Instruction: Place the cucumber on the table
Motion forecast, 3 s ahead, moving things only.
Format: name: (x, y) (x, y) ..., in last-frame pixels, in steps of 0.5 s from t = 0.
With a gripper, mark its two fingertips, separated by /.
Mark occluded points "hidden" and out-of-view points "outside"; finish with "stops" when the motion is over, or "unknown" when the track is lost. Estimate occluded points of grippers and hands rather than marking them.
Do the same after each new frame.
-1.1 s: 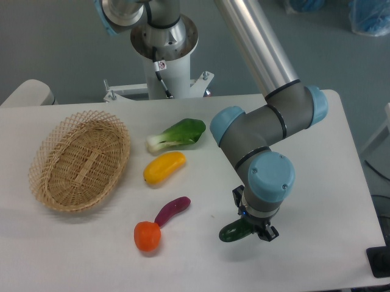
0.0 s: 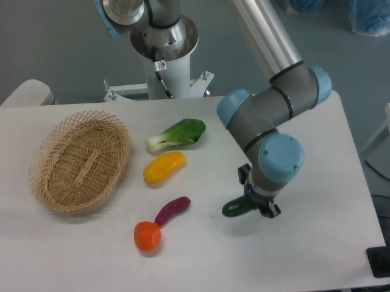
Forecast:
dark green cucumber: (249, 203) (243, 182) (239, 172) (232, 164) (229, 163) stops
gripper: (253, 202)/(251, 199) (245, 180)/(243, 176) (241, 173)/(239, 169) (237, 169)/(231, 154) (239, 169)/(226, 142) (259, 189)/(243, 160) (270, 216)/(251, 186)

